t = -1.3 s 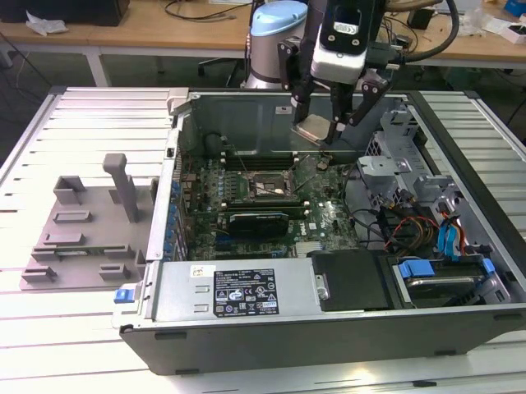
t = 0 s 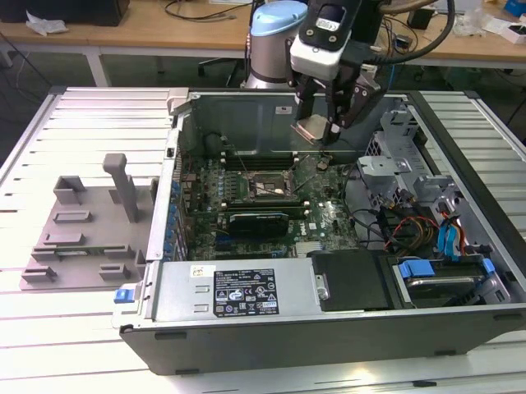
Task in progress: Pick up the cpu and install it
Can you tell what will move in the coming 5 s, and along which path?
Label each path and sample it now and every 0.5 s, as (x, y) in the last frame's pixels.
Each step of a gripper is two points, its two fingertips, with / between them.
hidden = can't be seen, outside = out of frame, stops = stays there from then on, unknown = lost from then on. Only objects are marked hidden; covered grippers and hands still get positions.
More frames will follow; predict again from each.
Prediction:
gripper: (325, 145)/(304, 127) (325, 145)/(305, 127) (324, 145)/(306, 126) (322, 146)/(307, 126) (321, 146)/(308, 125) (319, 146)/(310, 125) (317, 147)/(312, 126) stops

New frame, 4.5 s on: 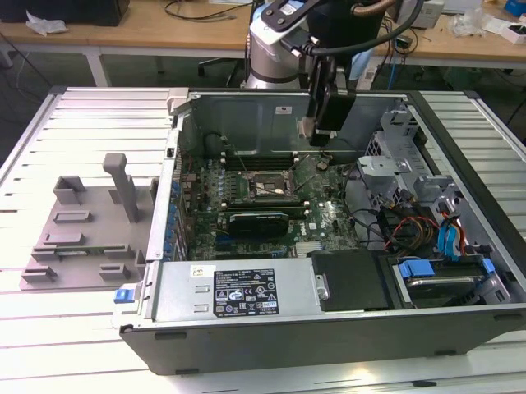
square silver CPU: (315, 129) (315, 131) (315, 134) (314, 135) (314, 138) (314, 140) (313, 142) (312, 143) (312, 144) (312, 146) (311, 148)
gripper: (316, 147)/(313, 126) (316, 149)/(312, 128) (315, 151)/(312, 130) (315, 153)/(311, 132) (314, 155)/(311, 134) (314, 157)/(311, 136) (313, 159)/(310, 138) (313, 161)/(310, 140) (313, 161)/(310, 140) (312, 163)/(309, 142) (312, 165)/(309, 145)

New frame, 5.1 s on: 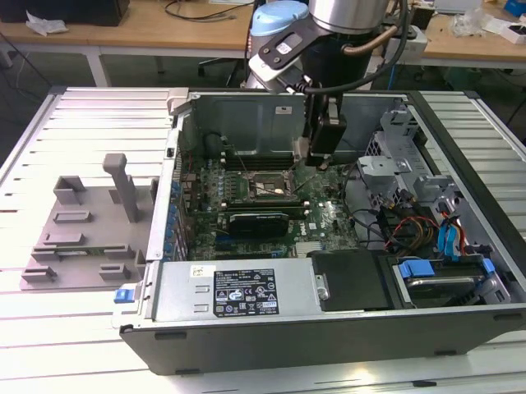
square silver CPU: (311, 149) (309, 153) (307, 156) (304, 160) (301, 162) (295, 162) (288, 160) (284, 159) (281, 160) (277, 163) (274, 165)
gripper: (312, 166)/(309, 145) (311, 169)/(308, 148) (308, 175)/(306, 154) (305, 177)/(302, 157) (302, 179)/(298, 159) (296, 177)/(291, 158) (290, 175)/(285, 156) (286, 174)/(281, 155) (282, 174)/(278, 156) (280, 177)/(276, 159) (276, 178)/(272, 160)

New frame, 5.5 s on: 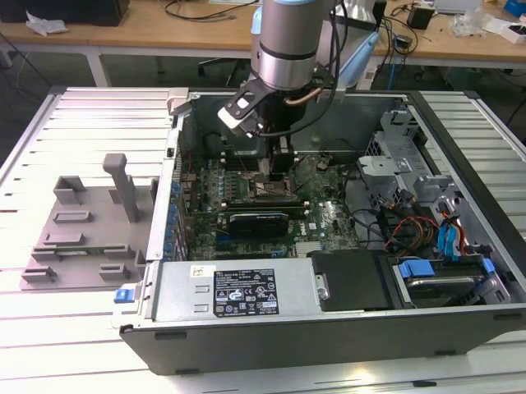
square silver CPU: (272, 167) (272, 172) (271, 176) (271, 178) (270, 180) (270, 182) stops
gripper: (274, 180)/(271, 163) (273, 185)/(270, 168) (273, 188)/(270, 171) (272, 191)/(269, 174) (270, 193)/(268, 176) (270, 195)/(268, 178) (270, 196)/(267, 179) (270, 197)/(267, 178) (270, 196)/(267, 176) (270, 194)/(267, 175) (270, 191)/(267, 172)

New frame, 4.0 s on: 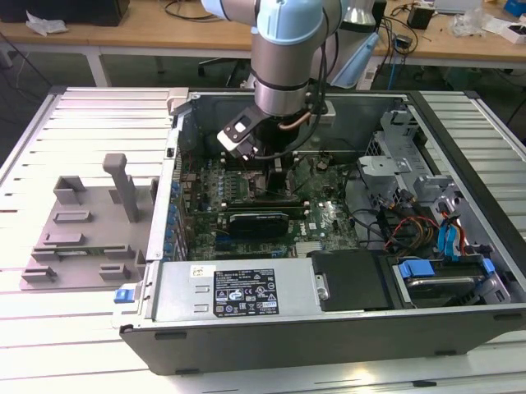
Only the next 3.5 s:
gripper: (270, 196)/(267, 176) (270, 194)/(267, 175) (270, 191)/(267, 172) (270, 190)/(267, 172) (269, 187)/(268, 178) (269, 185)/(269, 185) stops

